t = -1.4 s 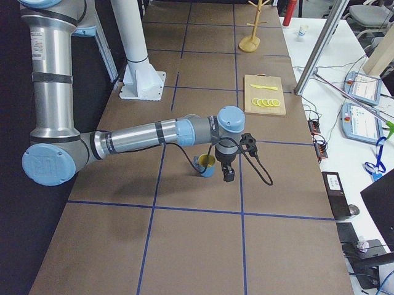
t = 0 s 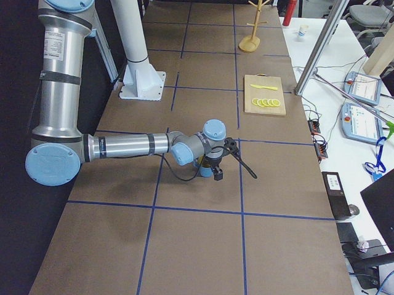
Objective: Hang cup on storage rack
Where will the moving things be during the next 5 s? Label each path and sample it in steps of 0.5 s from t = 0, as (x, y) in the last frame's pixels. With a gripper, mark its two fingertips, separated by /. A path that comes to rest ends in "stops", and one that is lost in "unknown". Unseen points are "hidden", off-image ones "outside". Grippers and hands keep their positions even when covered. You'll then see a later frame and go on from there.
blue cup with yellow interior: (206, 165) (206, 165) (206, 165) (206, 165) (209, 155) (216, 127) (222, 101) (215, 94) (208, 87) (206, 85) (206, 85)
robot's right gripper: (209, 163)/(216, 178) (206, 165)/(214, 180) (207, 166)/(213, 178) (209, 170)/(211, 173) (212, 166)/(212, 167) (225, 135)/(225, 136) (223, 105)/(223, 106) (211, 89)/(211, 89) (205, 88)/(205, 88) (207, 83)/(206, 88) (219, 70)/(217, 81)

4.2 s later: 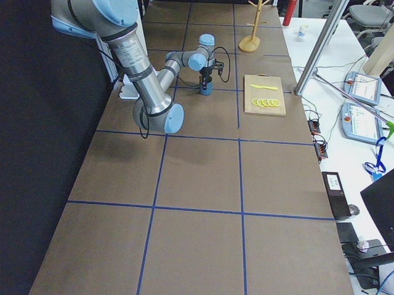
robot's left gripper: outside outside outside outside outside outside outside outside (228, 16)/(218, 16) (229, 33)/(218, 34) (225, 48)/(213, 51)
robot's right gripper: (205, 88)/(205, 89) (211, 77)/(209, 85) (226, 73)/(225, 84) (239, 104)/(243, 117) (232, 141)/(239, 157) (212, 174)/(219, 194) (201, 187)/(203, 210) (206, 187)/(207, 209) stops

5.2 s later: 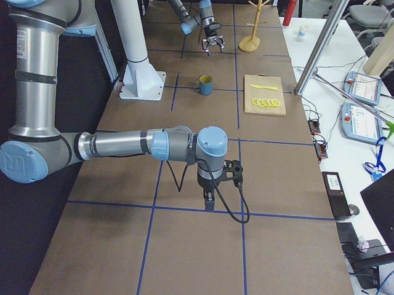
blue cup with yellow interior: (206, 85) (206, 85) (206, 85) (206, 84) (209, 81) (212, 78) (224, 66) (240, 48) (251, 35) (259, 24) (267, 13)
robot's left gripper: (221, 54)/(209, 57) (212, 66)/(200, 70) (208, 74)/(197, 78) (208, 79)/(197, 83) (206, 82)/(200, 84) (207, 80)/(205, 81) (216, 69)/(215, 69) (231, 52)/(232, 50) (252, 27)/(254, 24) (264, 11)/(265, 7) (265, 8)/(267, 5)

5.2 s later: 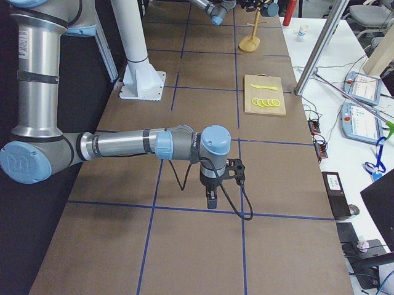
blue cup with yellow interior: (270, 9) (267, 8) (265, 9) (263, 11) (261, 14) stops
robot's left gripper: (263, 8)/(265, 5) (262, 6)/(264, 2) (259, 8)/(261, 5) (256, 10)/(258, 7) (255, 12)/(257, 9) (254, 14)/(256, 11) (252, 17)/(257, 8) (244, 14)/(251, 2) (235, 7)/outside (231, 9)/outside (234, 11)/(232, 6)

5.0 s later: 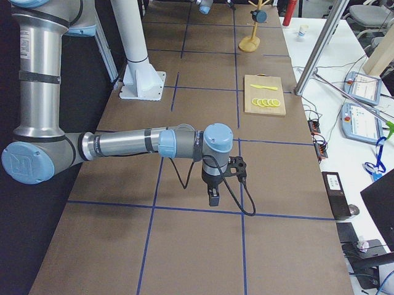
robot's left gripper: (235, 10)/(232, 6) (242, 1)/(237, 5) outside outside outside outside outside outside/(221, 2) outside/(219, 3) outside/(217, 3) outside/(215, 3)

